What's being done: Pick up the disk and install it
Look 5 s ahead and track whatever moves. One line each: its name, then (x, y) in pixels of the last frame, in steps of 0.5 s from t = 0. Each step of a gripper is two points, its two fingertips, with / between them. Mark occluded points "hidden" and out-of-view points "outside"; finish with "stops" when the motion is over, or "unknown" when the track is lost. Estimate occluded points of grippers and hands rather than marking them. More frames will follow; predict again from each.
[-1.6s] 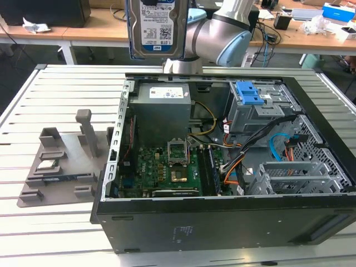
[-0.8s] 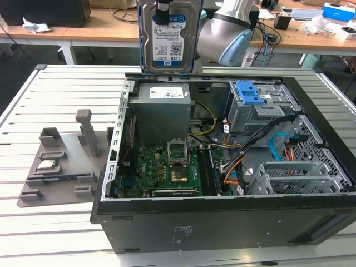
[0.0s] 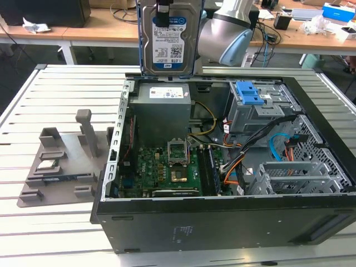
hard disk in blue caddy: (169, 36) (169, 37) (169, 39) (169, 40) (169, 42) (169, 44) (169, 46) (170, 48) (170, 50) (170, 52) (170, 54)
black two-finger gripper: (162, 27)/(163, 19) (162, 28)/(163, 20) (162, 30)/(163, 22) (162, 32)/(163, 24) (162, 34)/(163, 25) (163, 36)/(163, 27) (163, 38)/(163, 30) (163, 41)/(164, 32) (163, 43)/(164, 34) (163, 45)/(164, 36) (163, 47)/(164, 38)

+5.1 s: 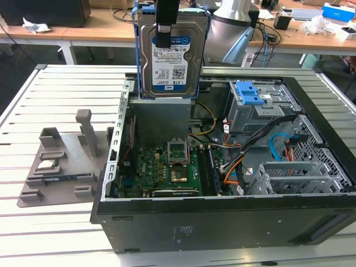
hard disk in blue caddy: (170, 55) (171, 57) (171, 59) (171, 61) (171, 63) (171, 65) (172, 66) (172, 69) (172, 72) (173, 77) (173, 84)
black two-finger gripper: (163, 47)/(164, 38) (163, 50)/(164, 41) (163, 53)/(164, 43) (163, 55)/(164, 45) (163, 56)/(164, 46) (164, 58)/(164, 48) (164, 60)/(164, 50) (164, 62)/(164, 53) (164, 65)/(164, 56) (164, 71)/(164, 61) (164, 78)/(165, 68)

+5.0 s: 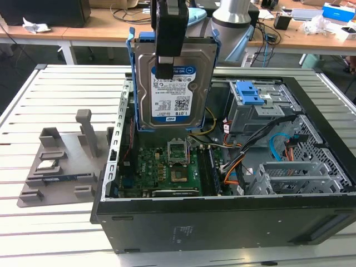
hard disk in blue caddy: (173, 84) (174, 93) (174, 101) (177, 108) (189, 110) (201, 111) (213, 113) (220, 113) (226, 113) (233, 113) (240, 113)
black two-finger gripper: (164, 78)/(165, 68) (164, 88)/(165, 77) (165, 97)/(165, 86) (168, 106)/(168, 93) (180, 107)/(180, 95) (192, 109)/(192, 97) (205, 111)/(204, 98) (212, 112)/(211, 99) (220, 112)/(218, 99) (227, 112)/(225, 99) (235, 112)/(233, 100)

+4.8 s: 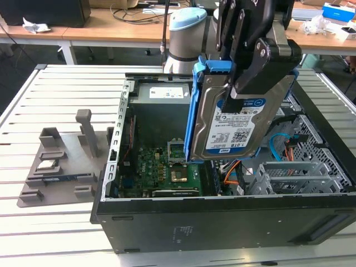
hard disk in blue caddy: (236, 113) (244, 113) (252, 113) (260, 113) (267, 113) (275, 113) (283, 113) (291, 114) (299, 114) (307, 115) (315, 115)
black two-finger gripper: (231, 112)/(229, 100) (241, 112)/(238, 100) (250, 112)/(247, 100) (259, 112)/(255, 100) (268, 112)/(264, 100) (277, 113)/(273, 100) (286, 113)/(281, 100) (296, 114)/(290, 101) (305, 114)/(299, 101) (314, 114)/(307, 102) (323, 115)/(316, 102)

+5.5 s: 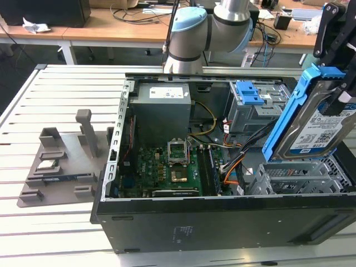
hard disk in blue caddy: (323, 116) (326, 118) (326, 121) (325, 125) (325, 127) (324, 129) (323, 131) (323, 132) (323, 133) (322, 134) (319, 138)
black two-finger gripper: (331, 115)/(324, 102) (333, 118)/(327, 106) (334, 121)/(327, 109) (333, 125)/(327, 112) (332, 127)/(326, 114) (332, 130)/(325, 117) (331, 132)/(324, 119) (330, 133)/(324, 120) (330, 134)/(323, 121) (329, 135)/(323, 122) (326, 139)/(319, 127)

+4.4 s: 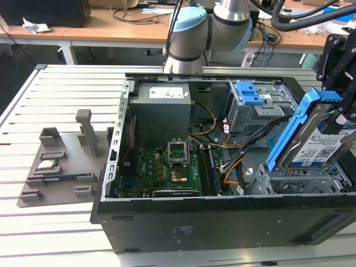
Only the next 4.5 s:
hard disk in blue caddy: (323, 133) (319, 137) (316, 142) (313, 147) (307, 154) (301, 162) (295, 170) (289, 178) (285, 182) (285, 182)
black two-finger gripper: (330, 134)/(323, 121) (326, 138)/(320, 126) (323, 143)/(317, 130) (319, 147)/(314, 135) (317, 150)/(309, 137) (316, 153)/(305, 138) (314, 155)/(300, 140) (312, 158)/(295, 141) (310, 158)/(295, 144) (306, 154)/(299, 148)

